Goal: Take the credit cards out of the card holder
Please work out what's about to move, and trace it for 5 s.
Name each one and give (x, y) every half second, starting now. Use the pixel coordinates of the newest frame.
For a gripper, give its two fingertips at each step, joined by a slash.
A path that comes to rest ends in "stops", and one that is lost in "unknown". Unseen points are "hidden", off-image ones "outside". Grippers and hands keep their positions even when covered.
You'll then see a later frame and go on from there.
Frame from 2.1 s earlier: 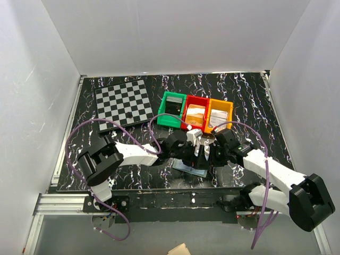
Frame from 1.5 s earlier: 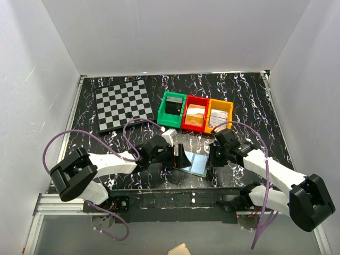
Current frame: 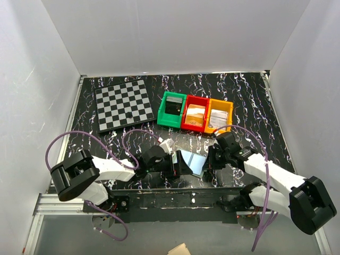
white printed credit card: (183, 160) (183, 160) (183, 160) (183, 159) (184, 157) (185, 155) stops
robot's left gripper: (180, 174)/(192, 172) (180, 173)/(193, 170) (180, 171)/(192, 168) (180, 168)/(193, 167) (182, 164)/(196, 164) (194, 165)/(207, 170) (179, 167)/(191, 166) (181, 167)/(192, 163) (182, 165)/(192, 161) stops

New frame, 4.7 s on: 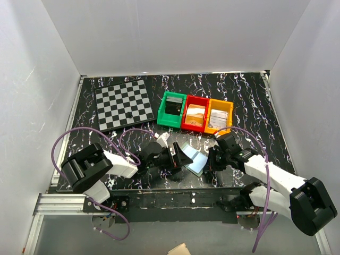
pale green card holder: (192, 159) (192, 159) (193, 159) (194, 158) (195, 157) (196, 158) (195, 159) (194, 159) (192, 158) (187, 158) (183, 158)
white printed credit card: (185, 154) (186, 153) (188, 152) (190, 151) (192, 149) (191, 150) (190, 152) (188, 152) (186, 152) (179, 154) (175, 155)
robot's left gripper: (182, 165)/(193, 161) (182, 164)/(193, 159) (182, 162)/(194, 158) (188, 157)/(199, 154) (195, 164)/(206, 166) (190, 157)/(201, 159) (192, 136)/(206, 140) (189, 149)/(202, 152) (185, 153)/(197, 155) (169, 161)/(181, 160) (158, 161)/(171, 158)
robot's right gripper: (204, 169)/(204, 169) (204, 169)/(204, 169) (204, 170)/(204, 170) (204, 170)/(204, 170) (204, 169)/(204, 169) (206, 170)/(206, 170) (208, 171)/(208, 171) (210, 167)/(214, 168) (208, 164)/(212, 166) (203, 161)/(203, 161) (201, 159)/(204, 158)

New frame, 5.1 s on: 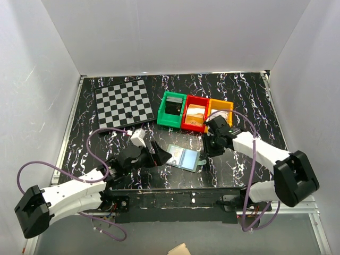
white printed credit card: (175, 156) (174, 156) (174, 156) (173, 157) (175, 161) stops
robot's left gripper: (158, 156)/(171, 155) (158, 152)/(172, 149) (168, 145)/(181, 144) (173, 142)/(185, 143) (168, 151)/(179, 151) (161, 146)/(174, 144) (167, 169)/(179, 169) (165, 170)/(177, 170) (165, 169)/(177, 169) (164, 169)/(176, 169) (169, 161)/(180, 160)
robot's right gripper: (204, 157)/(209, 156) (203, 153)/(206, 153) (201, 159)/(203, 159) (203, 161)/(205, 161) (199, 157)/(202, 157) (196, 157)/(201, 157) (203, 156)/(210, 156) (199, 151)/(206, 151) (201, 151)/(201, 151) (204, 157)/(205, 158) (194, 149)/(197, 149)

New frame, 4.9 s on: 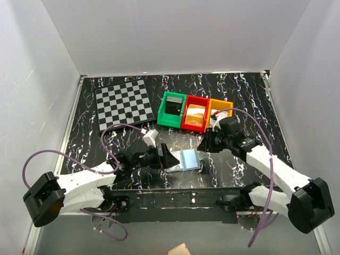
robot's left gripper: (167, 161)/(179, 161) (170, 160)/(178, 158) (172, 161)/(177, 160) (172, 163)/(175, 162) (171, 164)/(173, 163) (169, 163)/(173, 162) (169, 165)/(172, 164) (170, 165)/(172, 164) stops
robot's right gripper: (198, 148)/(201, 148) (183, 154)/(186, 154) (179, 156)/(182, 156) (180, 158)/(183, 159) (179, 159)/(182, 160) (179, 159)/(182, 160) (179, 159)/(182, 160) (179, 159)/(182, 160) (179, 160)/(182, 161) stops

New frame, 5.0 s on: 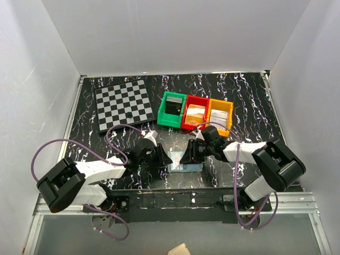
white printed credit card: (177, 161) (177, 161) (177, 161) (178, 161) (179, 161) (180, 160) (181, 160) (181, 160) (181, 160) (183, 158) (184, 158)
robot's right gripper: (180, 162)/(183, 163) (180, 162)/(184, 163) (180, 161)/(184, 162) (180, 161)/(184, 162) (181, 160)/(184, 161) (180, 157)/(183, 158) (180, 159)/(182, 160) (181, 159)/(182, 160) (182, 158)/(183, 158) (184, 157)/(184, 157) (185, 156)/(186, 156)

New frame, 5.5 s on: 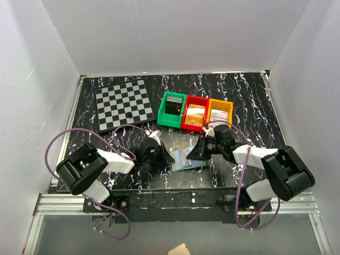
robot's left gripper: (173, 161)/(174, 161) (173, 161)/(174, 161) (173, 161)/(174, 161) (173, 161)/(174, 161) (172, 160)/(173, 160) (177, 158)/(178, 158) (178, 161)/(179, 160) stops

